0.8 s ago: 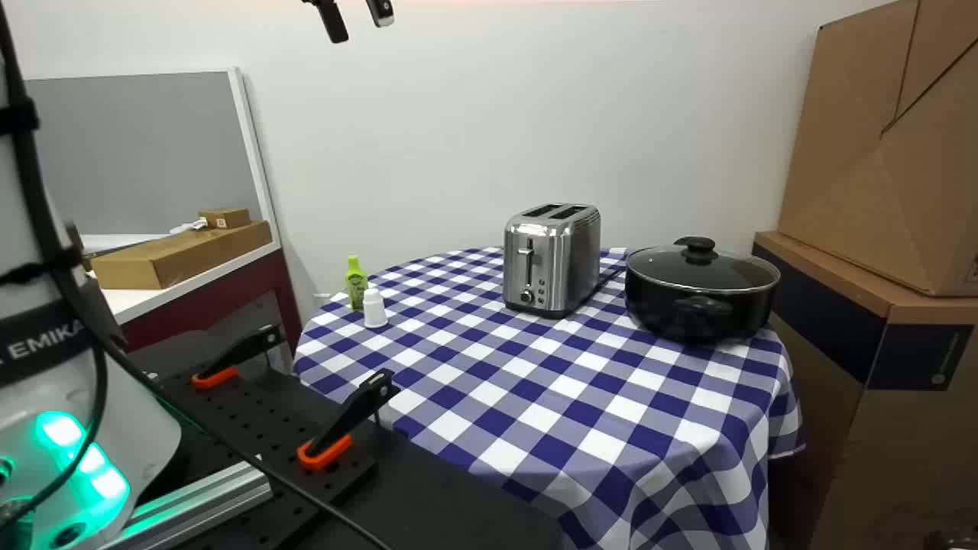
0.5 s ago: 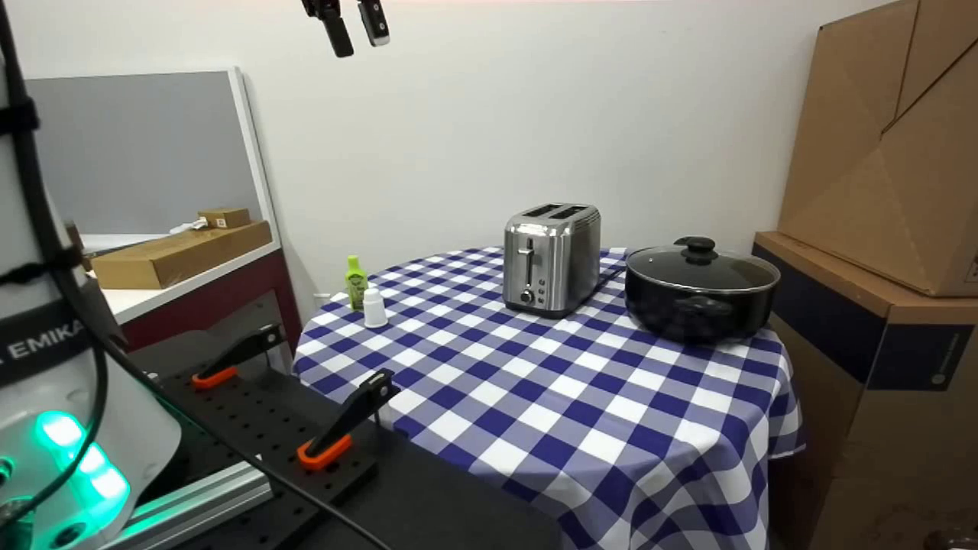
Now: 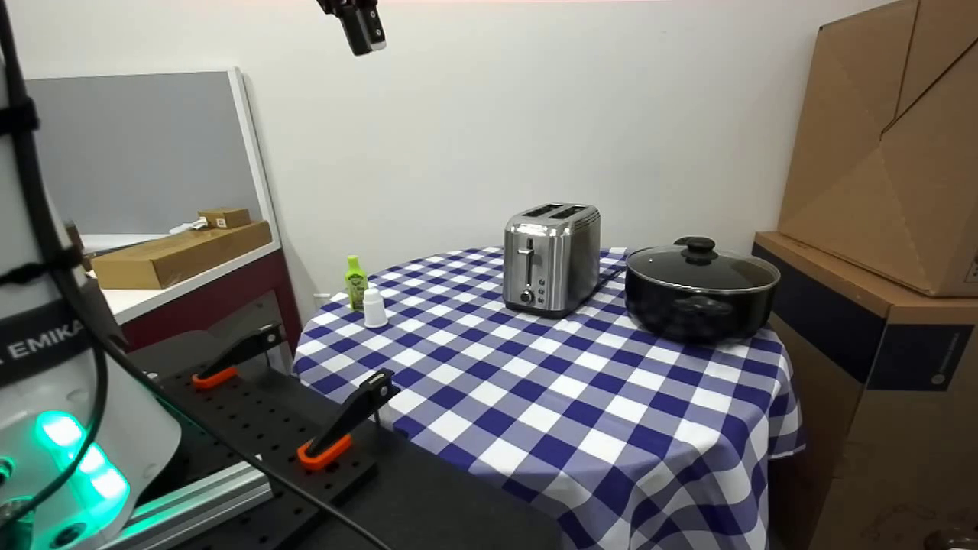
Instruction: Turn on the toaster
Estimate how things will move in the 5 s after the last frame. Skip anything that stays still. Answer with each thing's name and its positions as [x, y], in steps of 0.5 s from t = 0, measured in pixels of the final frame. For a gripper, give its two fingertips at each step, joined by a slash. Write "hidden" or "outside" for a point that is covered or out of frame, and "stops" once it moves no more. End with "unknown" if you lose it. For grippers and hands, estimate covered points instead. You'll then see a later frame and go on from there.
gripper: [383, 49]/[367, 55] [426, 82]/[425, 82] [482, 110]/[481, 110] [522, 144]/[521, 144] [523, 172]/[523, 172] [530, 194]/[529, 194] [529, 217]/[529, 217] [535, 233]/[535, 233] [531, 246]/[530, 246] [536, 256]/[535, 256] [527, 258]/[527, 258]

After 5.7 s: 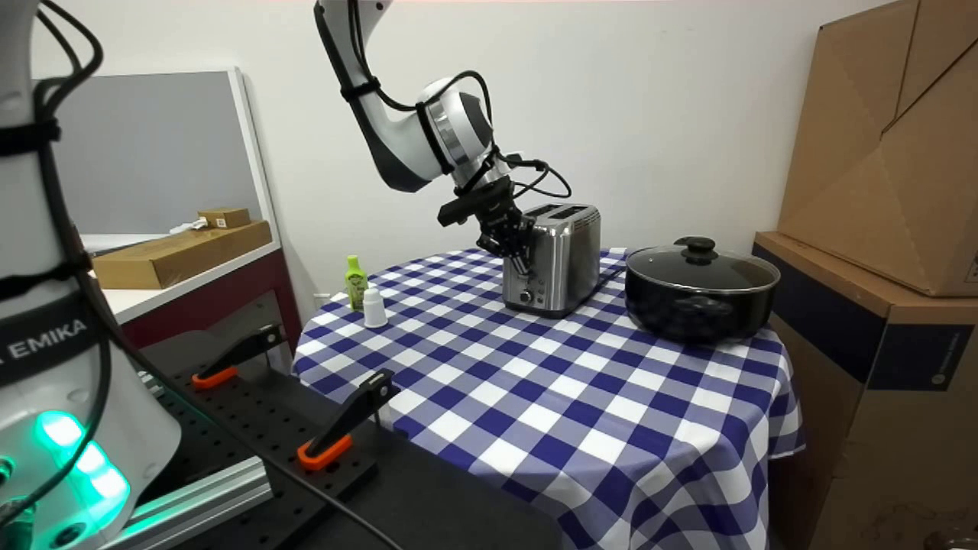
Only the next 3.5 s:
gripper: [526, 270]/[525, 271] [525, 277]/[525, 277] [525, 278]/[525, 278] [525, 278]/[525, 278] [510, 267]/[510, 268] [505, 205]/[504, 205] [501, 149]/[497, 149] [504, 144]/[490, 145]

